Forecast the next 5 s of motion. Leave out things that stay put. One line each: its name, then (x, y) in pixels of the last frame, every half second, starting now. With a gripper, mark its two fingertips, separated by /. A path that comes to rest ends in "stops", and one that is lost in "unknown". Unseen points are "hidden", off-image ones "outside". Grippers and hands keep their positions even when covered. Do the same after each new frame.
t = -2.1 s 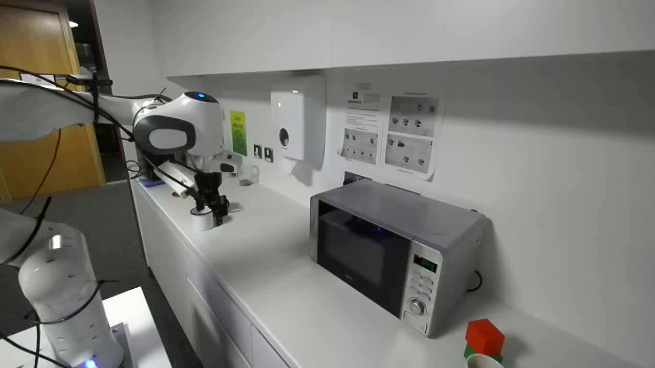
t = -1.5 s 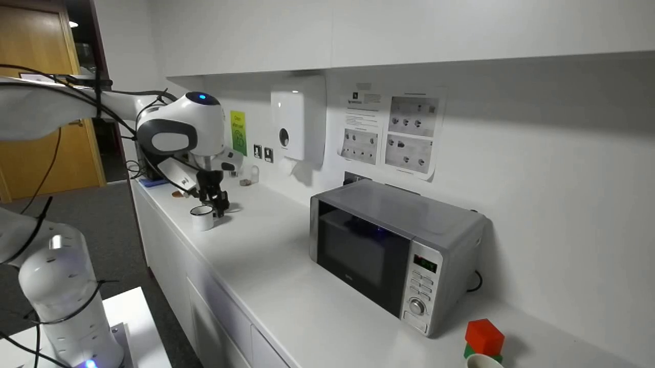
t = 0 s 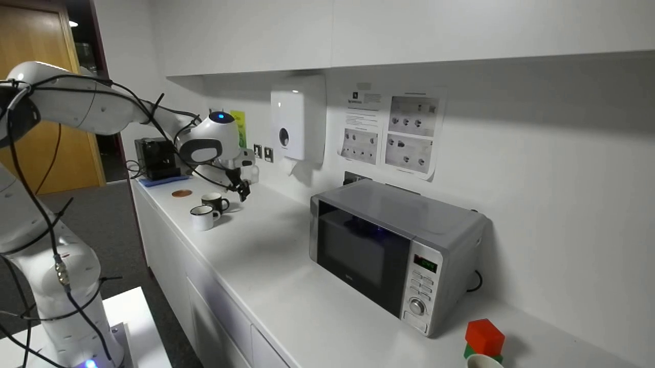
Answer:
gripper: (243, 201)/(225, 191) (244, 199)/(226, 190) (249, 189)/(232, 179) (254, 188)/(236, 178) (268, 178)/(250, 171) (281, 174)/(264, 167) (287, 174)/(270, 167) (288, 174)/(271, 168) stops

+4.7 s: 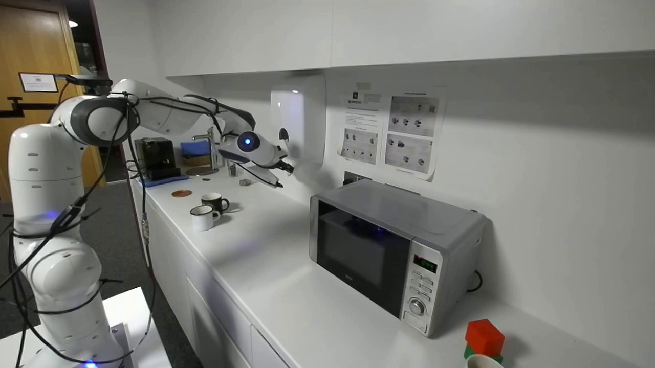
white paper towel: (290, 166) (290, 166) (290, 166) (290, 166) (290, 166) (292, 167) (294, 169) (294, 172) (290, 179) (284, 187) (277, 195)
gripper: (290, 172)/(273, 165) (293, 175)/(276, 169) (296, 172)/(280, 166) (299, 174)/(283, 168) (297, 175)/(290, 173) (295, 175)/(295, 175) (297, 177)/(297, 177) (295, 180)/(295, 180) (290, 184)/(290, 184) (280, 193)/(280, 192) (270, 199)/(270, 199)

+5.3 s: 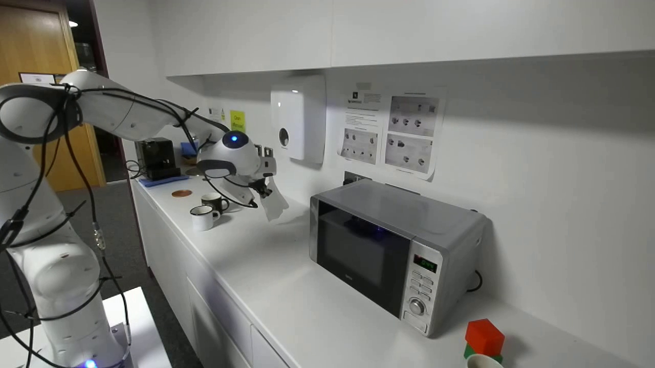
gripper: (264, 197)/(264, 197) (256, 195)/(256, 195) (248, 194)/(248, 194) (246, 193)/(245, 193) (244, 183)/(244, 183) (243, 176)/(243, 176) (252, 182)/(251, 182) (257, 185)/(256, 185) stops

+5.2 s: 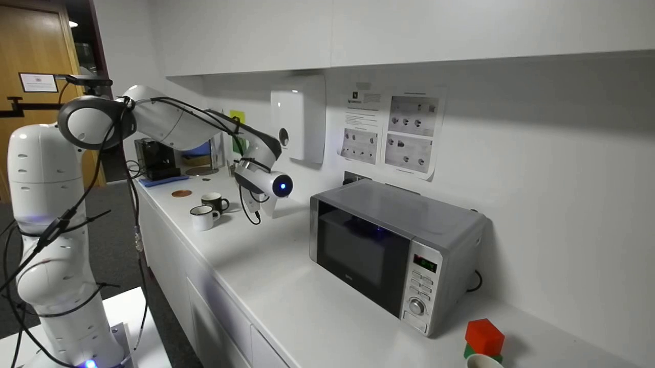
white paper towel: (268, 203) (268, 203) (269, 203) (271, 203) (272, 205) hidden hidden hidden (257, 219) stops
gripper: (256, 182)/(255, 181) (253, 183)/(253, 183) (255, 187)/(255, 187) (258, 190)/(258, 190) (258, 195)/(257, 194) (253, 200)/(253, 199) (247, 203)/(247, 202) (247, 206)/(247, 205) (249, 214)/(249, 214) (252, 221)/(252, 221) (255, 225)/(255, 224)

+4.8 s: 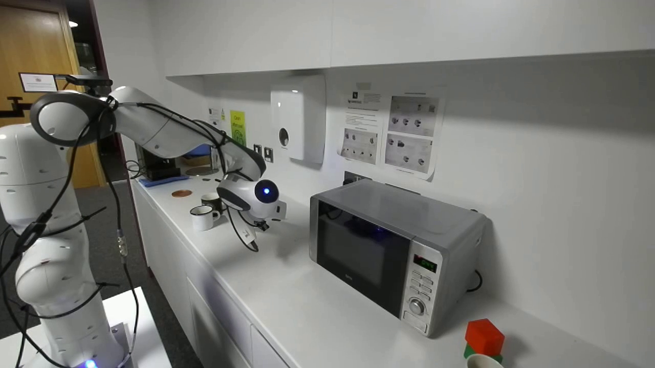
white paper towel: (257, 220) (257, 221) (257, 223) (257, 226) (258, 228) (260, 230) (261, 231) stops
gripper: (254, 224)/(254, 223) (257, 227)/(257, 227) (257, 229)/(257, 229) (256, 234)/(255, 234) (253, 236)/(251, 233) (256, 239)/(247, 227) (257, 238)/(244, 223) (259, 237)/(245, 222) (258, 235)/(245, 221) (253, 224)/(239, 211) (243, 217)/(230, 204)

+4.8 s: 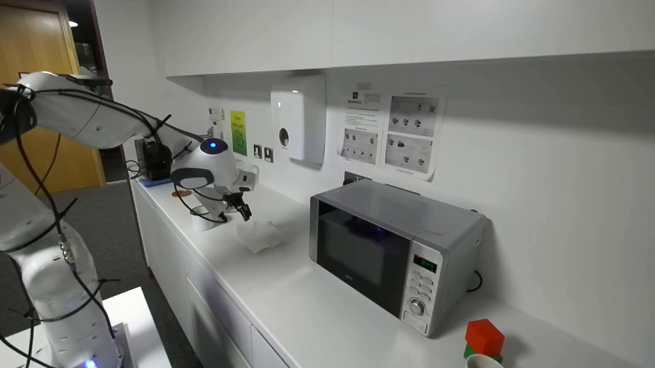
gripper: (247, 219)/(233, 206) (240, 213)/(226, 200) (235, 208)/(221, 198) (232, 200)/(216, 195) (225, 196)/(208, 192) (212, 191)/(194, 187) (209, 188)/(191, 183) (214, 191)/(196, 186) (216, 195)/(199, 190) (217, 198)/(200, 192) (218, 199)/(199, 195)

